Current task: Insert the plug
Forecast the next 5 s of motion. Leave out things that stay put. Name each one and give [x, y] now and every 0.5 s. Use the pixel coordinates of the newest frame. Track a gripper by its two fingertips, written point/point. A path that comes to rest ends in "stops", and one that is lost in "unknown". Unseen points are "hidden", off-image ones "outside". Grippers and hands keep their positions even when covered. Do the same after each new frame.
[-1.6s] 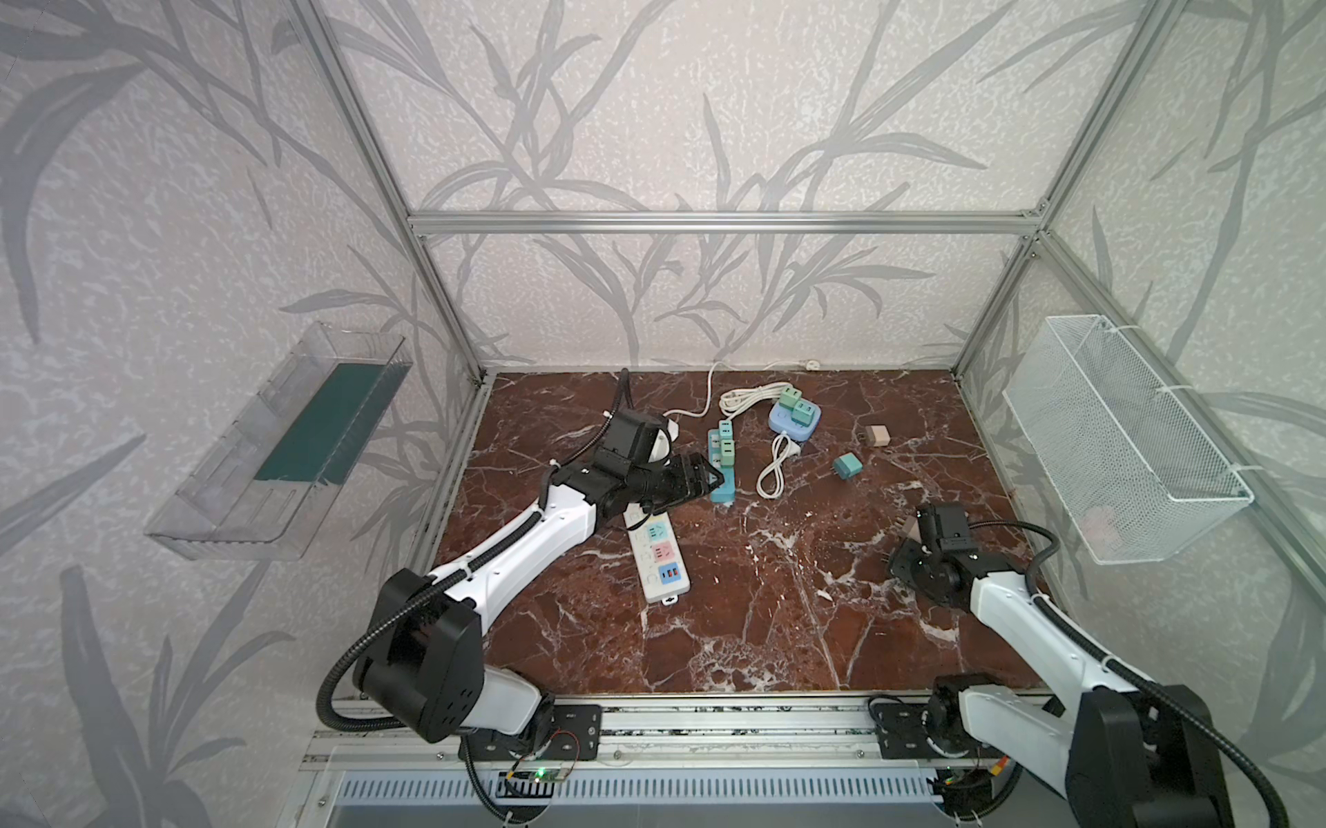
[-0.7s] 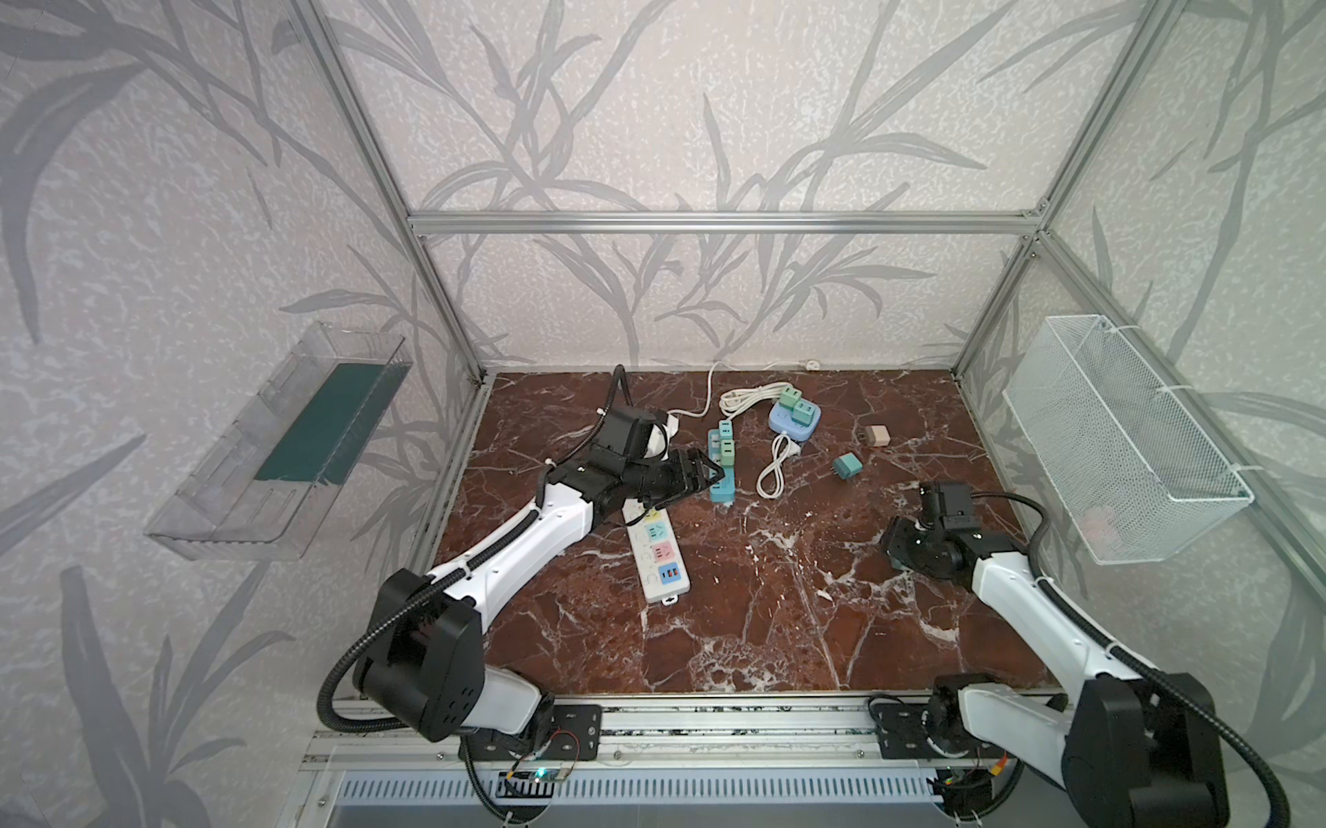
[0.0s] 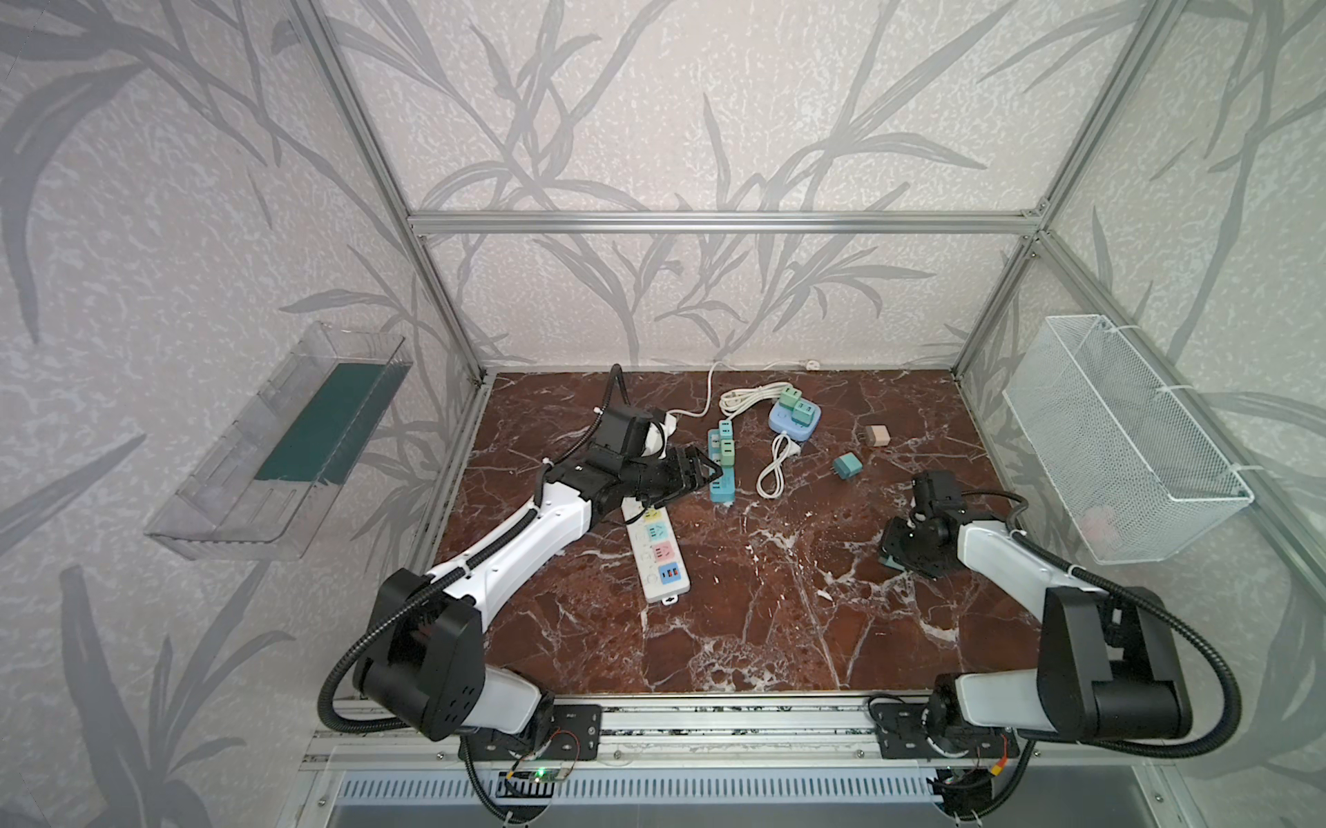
teal plug: [893, 559] hidden hidden hidden [727, 549] [727, 549] hidden hidden hidden [746, 534] [761, 526]
robot's left gripper: [694, 486]/[721, 472] [693, 485]/[720, 471] [690, 483]/[717, 468] [675, 482]/[704, 470] [654, 479]/[698, 471] [699, 487]/[731, 511] [715, 530]/[736, 563] [716, 545]/[730, 568] [722, 547]/[732, 564] [730, 537]/[742, 553] [756, 522]/[768, 540]
robot's right gripper: [879, 547]/[905, 561] [874, 546]/[899, 558] [849, 546]/[874, 555] [722, 549]/[745, 546] [719, 558]/[748, 550] [793, 537]/[825, 532] [813, 534]/[844, 537] [813, 534]/[844, 537] [818, 533]/[849, 536] [809, 533]/[836, 536] [775, 511]/[793, 508]

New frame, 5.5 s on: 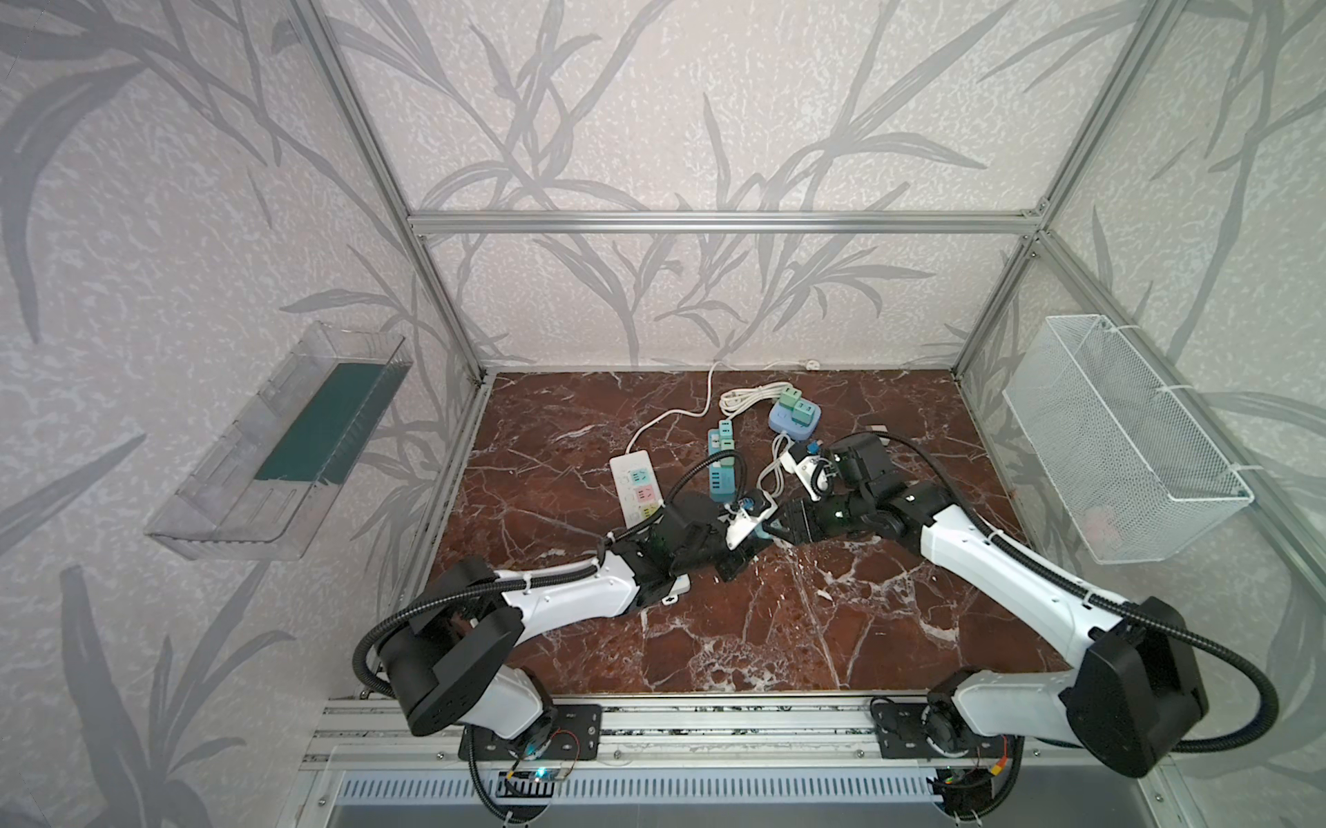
white power strip: [651, 528] [651, 528] [651, 528] [651, 528] [654, 533] [662, 548] [669, 559] [669, 559] [677, 557] stops
teal plug: [760, 528] [760, 528] [769, 518] [778, 509] [784, 503] [786, 503] [784, 505] [770, 505] [748, 501] [727, 503] hidden
robot's left gripper: [760, 525]/[771, 543] [758, 525]/[770, 544] [748, 501]/[771, 530] [661, 433]/[706, 445] [608, 449]/[644, 441] [626, 456]/[655, 448] [637, 499]/[667, 487] [638, 555]/[671, 538] [675, 573]/[708, 556] [599, 461]/[630, 438] [582, 485]/[602, 456]
robot's right gripper: [763, 527]/[780, 523] [761, 525]/[770, 523] [770, 512]/[780, 510] [780, 503]/[791, 501] [783, 503]/[794, 501] [790, 503]/[801, 501] [786, 503]/[796, 501] [768, 507]/[779, 504] [769, 499]/[781, 496] [702, 499]/[714, 494] [675, 498]/[687, 493]

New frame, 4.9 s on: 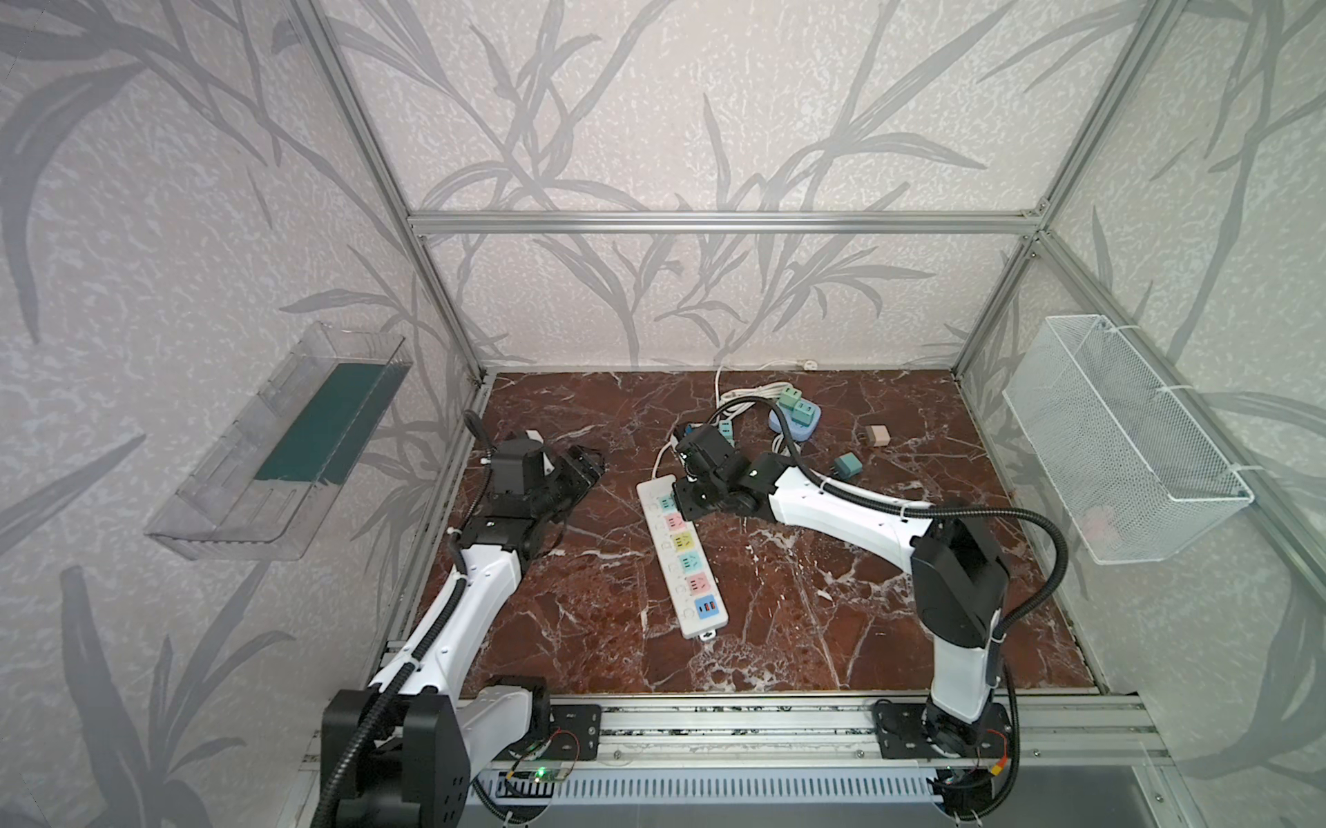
robot's left gripper: [582, 480]/[604, 453] [579, 467]/[592, 439] [581, 465]/[591, 437] [580, 463]/[590, 435] [579, 464]/[588, 436] [577, 464]/[586, 436] [577, 463]/[586, 434] [577, 461]/[586, 431] [577, 459]/[586, 430] [578, 460]/[587, 431] [584, 450]/[594, 425]
robot's right gripper: [677, 496]/[689, 491] [660, 491]/[672, 486] [662, 493]/[675, 489] [661, 494]/[673, 490] [658, 494]/[670, 489] [658, 497]/[670, 492] [657, 494]/[670, 490] [659, 482]/[683, 473] [666, 489]/[687, 480] [667, 487]/[688, 480] [704, 466]/[731, 457]

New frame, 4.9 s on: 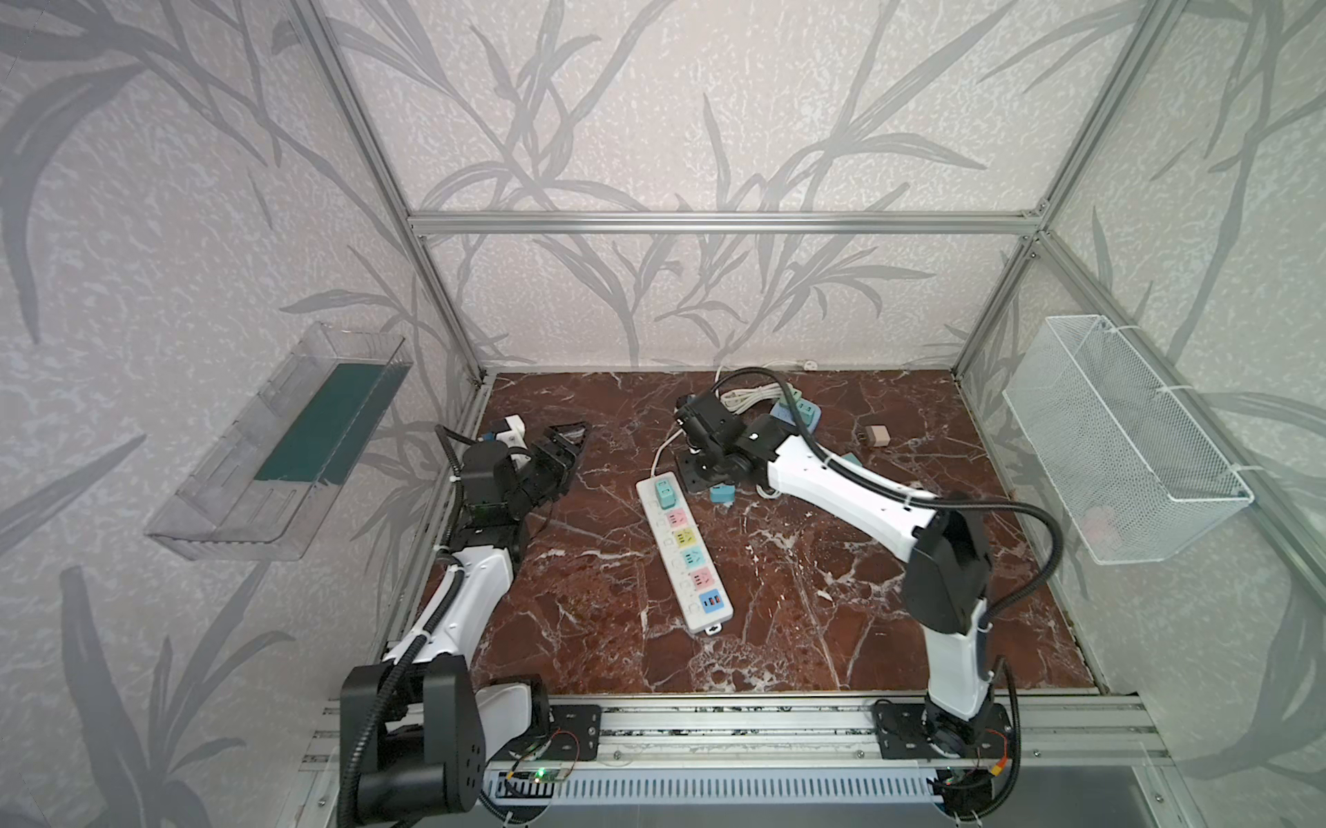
pink plug: hidden hidden hidden [916, 532] [916, 532] hidden hidden hidden hidden [783, 567] hidden
robot's left gripper: [581, 452]/[590, 425] [639, 433]/[662, 419] [715, 414]/[741, 408] [718, 435]/[744, 431] [719, 435]/[744, 431] [716, 433]/[741, 429] [678, 422]/[710, 414] [681, 436]/[720, 435] [667, 432]/[713, 447] [740, 501]/[773, 538] [764, 549]/[784, 589]
robot's right gripper: [681, 472]/[705, 463] [868, 505]/[901, 515] [898, 528]/[930, 545] [901, 527]/[930, 543] [902, 523]/[924, 536] [862, 517]/[884, 525] [773, 566]/[795, 559] [766, 573]/[793, 560] [802, 523]/[847, 515] [827, 512]/[855, 523] [838, 510]/[865, 524]

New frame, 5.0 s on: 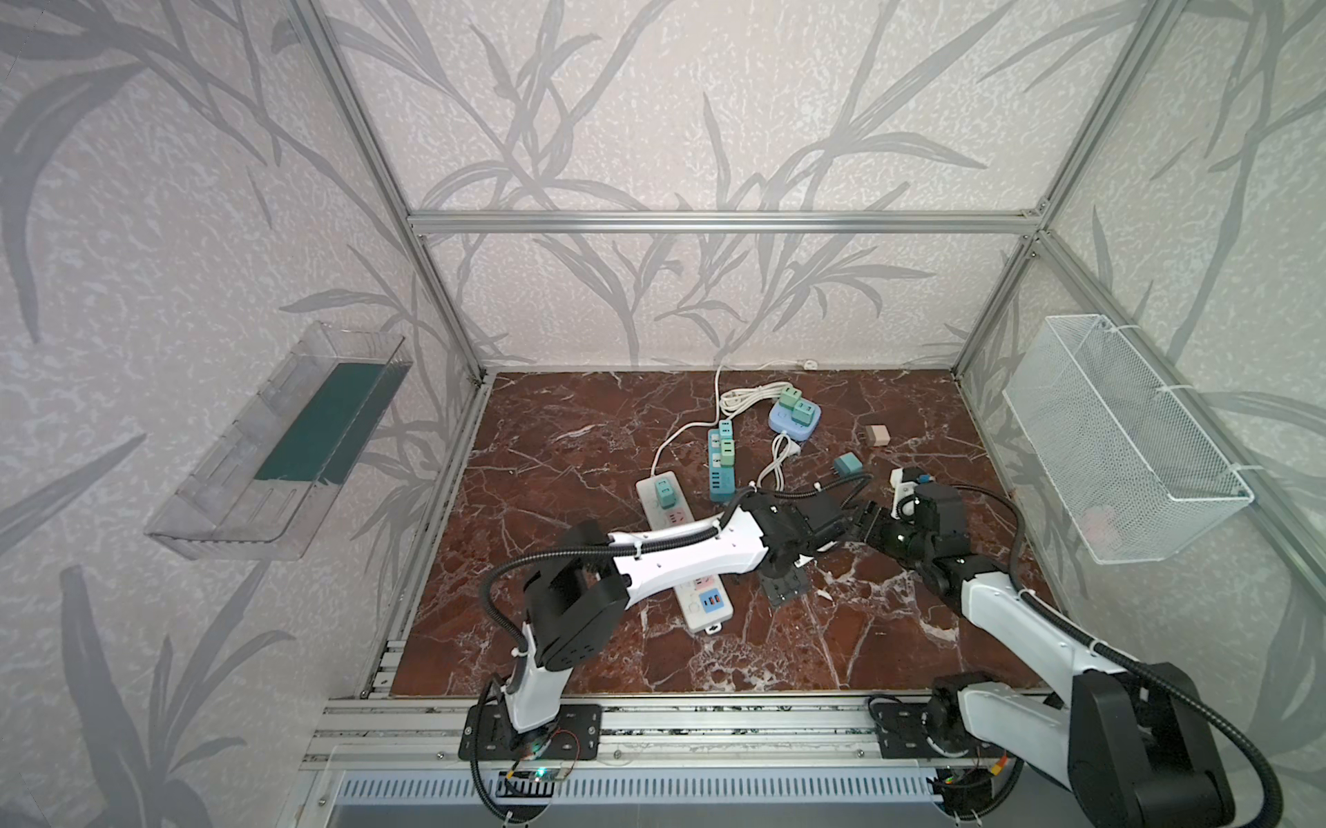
robot's left gripper: [764, 549]/[784, 589] [768, 550]/[789, 582] [772, 564]/[787, 587] [769, 569]/[781, 587] [781, 544]/[794, 562] [789, 537]/[802, 556] [789, 537]/[802, 556] [788, 537]/[800, 557] [788, 537]/[800, 556] [767, 508]/[795, 537] [600, 422]/[640, 412]
robot's right gripper: [838, 510]/[865, 524] [851, 510]/[881, 526] [852, 512]/[883, 529] [847, 513]/[876, 528] [817, 502]/[837, 504] [788, 526]/[806, 521] [788, 534]/[802, 529] [786, 536]/[798, 532] [784, 539]/[795, 535] [789, 528]/[800, 525] [730, 522]/[742, 516]

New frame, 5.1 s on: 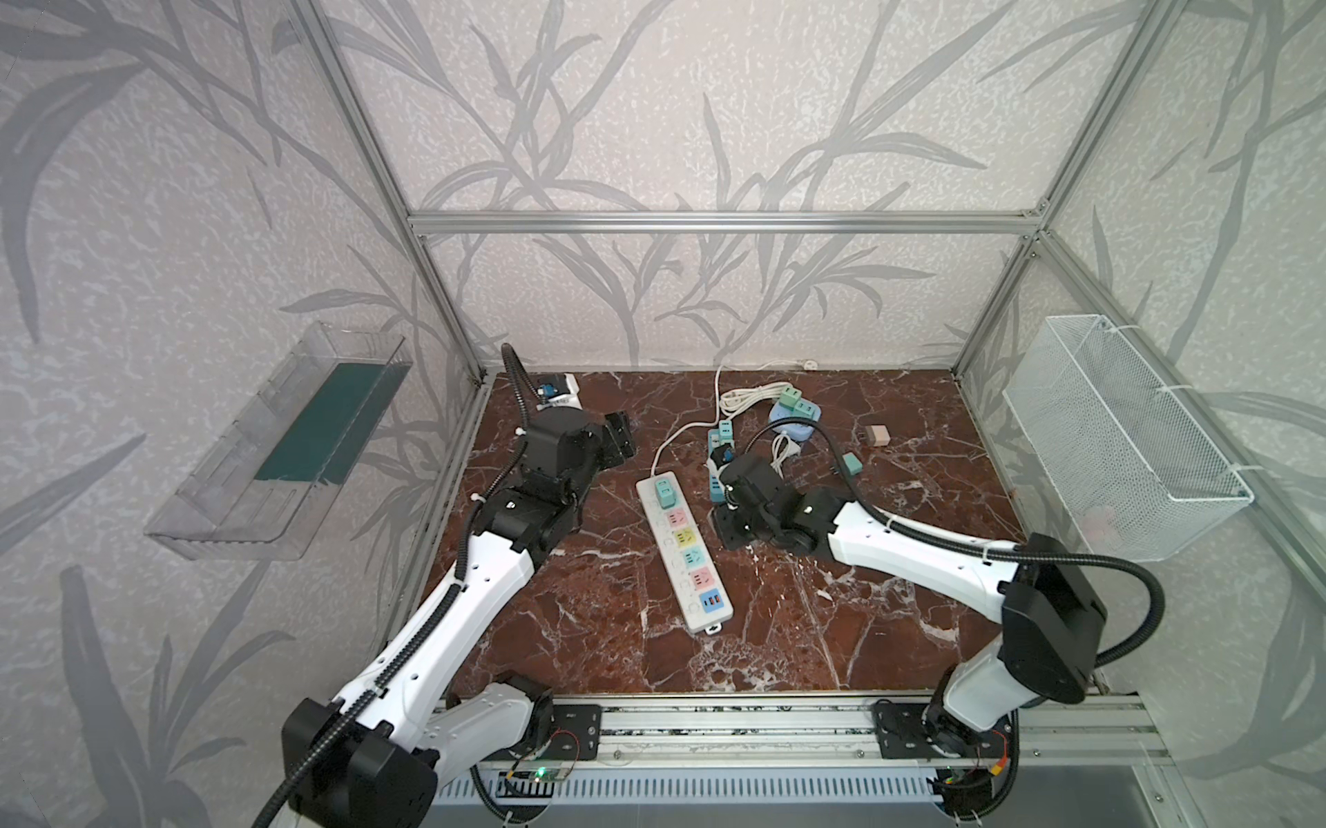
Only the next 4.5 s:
robot's left gripper: [587, 427]/[628, 415] [578, 458]/[612, 441] [582, 454]/[614, 437] [583, 455]/[612, 436] [588, 454]/[616, 435] stops
robot's right gripper: [714, 518]/[726, 512] [684, 508]/[697, 503] [665, 505]/[678, 500] [664, 504]/[677, 500] [664, 505]/[677, 501] [666, 510]/[679, 505] [664, 507]/[677, 502] [663, 508]/[675, 503] [660, 510]/[677, 503] [662, 502]/[686, 492]

